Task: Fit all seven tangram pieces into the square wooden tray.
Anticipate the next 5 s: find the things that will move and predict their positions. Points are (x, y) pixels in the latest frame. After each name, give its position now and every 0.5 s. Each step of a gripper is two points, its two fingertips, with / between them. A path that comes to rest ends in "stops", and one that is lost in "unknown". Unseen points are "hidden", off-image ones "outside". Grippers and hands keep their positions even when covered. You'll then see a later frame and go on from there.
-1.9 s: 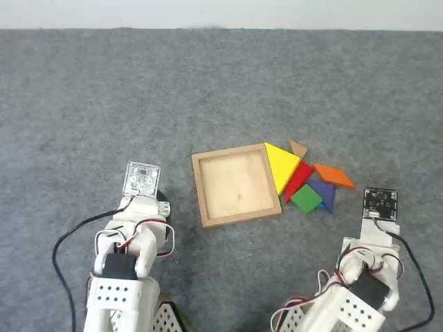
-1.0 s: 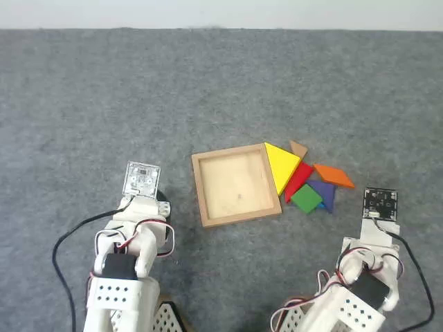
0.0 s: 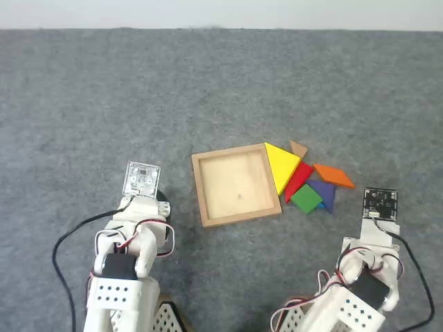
right gripper: (360, 241)/(367, 242) (360, 241)/(367, 242) (360, 241)/(367, 242) (360, 241)/(367, 242) (360, 241)/(367, 242) (360, 241)/(367, 242) (360, 241)/(367, 242) (341, 234)/(347, 234) (337, 231)/(344, 230) (337, 192)/(345, 190) (310, 170)/(320, 165)

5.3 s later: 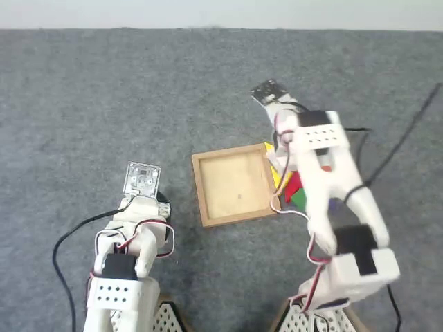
large yellow triangle: (281, 165) (281, 165) (282, 164) (282, 159) (289, 156) (293, 160) (292, 160) (292, 158) (276, 161) (241, 174) (222, 186)
green square: (306, 199) (307, 199) (307, 199) (308, 200) (310, 204) stops
right gripper: (282, 163)/(296, 156) (274, 164)/(300, 156) (276, 165)/(297, 160) (278, 159)/(290, 156) (285, 156)/(295, 154) (287, 156)/(297, 154) (286, 156)/(296, 153) (286, 154)/(296, 152) (271, 159)/(280, 156) (236, 173)/(245, 169) (217, 184)/(226, 180)

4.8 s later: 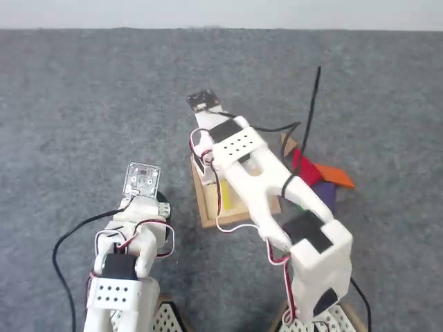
large yellow triangle: (225, 182) (218, 189) (214, 192) (224, 188) (237, 179) (240, 177) (242, 176) (257, 169) (251, 172) (245, 175) (238, 178)
right gripper: (219, 181)/(229, 177) (213, 188)/(222, 184) (209, 193)/(219, 188) (215, 187)/(228, 182) (222, 178)/(241, 171) (217, 182)/(240, 172) (213, 183)/(236, 173) (245, 168)/(267, 163) (241, 169)/(263, 163) (237, 174)/(258, 167) (229, 179)/(250, 171)

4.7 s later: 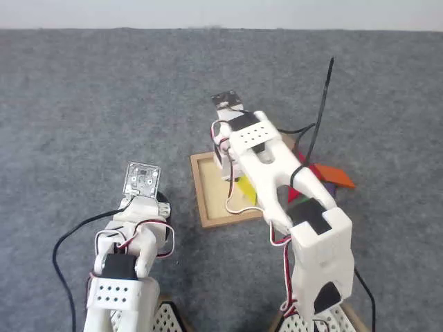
large yellow triangle: (243, 176) (235, 179) (229, 181) (222, 183) (210, 185) stops
right gripper: (235, 177)/(256, 169) (226, 180)/(247, 172) (231, 181)/(249, 173) (238, 183)/(253, 177) (223, 191)/(238, 183) (229, 185)/(244, 178) (260, 176)/(276, 171) (288, 178)/(303, 175) (298, 184)/(315, 182) (301, 185)/(320, 183) (295, 183)/(317, 180)

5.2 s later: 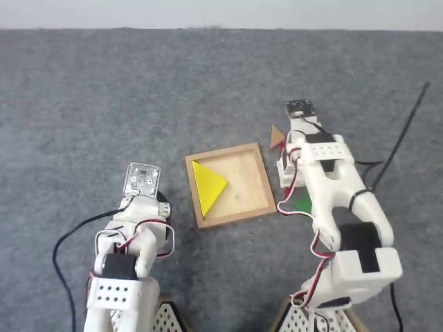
large red triangle: (295, 171) (295, 171) (299, 167) (301, 163) (304, 162) (307, 161) (309, 160) (309, 161) (308, 164) (305, 167) (303, 168)
right gripper: (291, 182)/(314, 178) (279, 176)/(305, 170) (278, 172)/(307, 167) (283, 164)/(312, 158) (288, 163)/(317, 156) (293, 161)/(321, 153) (298, 160)/(325, 150) (299, 159)/(327, 152) (299, 160)/(327, 154) (296, 163)/(324, 159) (295, 168)/(323, 166)

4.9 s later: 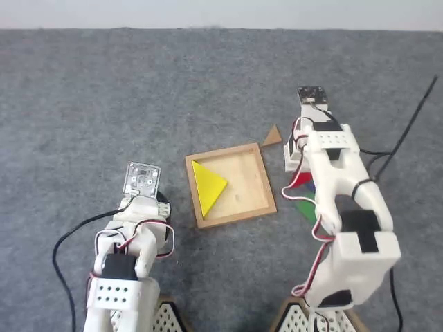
large red triangle: (303, 168) (303, 168) (301, 169) (300, 170) (294, 169) stops
right gripper: (296, 169)/(324, 167) (291, 167)/(320, 165) (289, 170)/(317, 168) (286, 174)/(314, 171) (283, 172)/(309, 169) (282, 165)/(307, 163) (266, 170)/(292, 164) (276, 170)/(303, 166) (282, 168)/(304, 165) (284, 168)/(302, 166) (286, 168)/(299, 167)

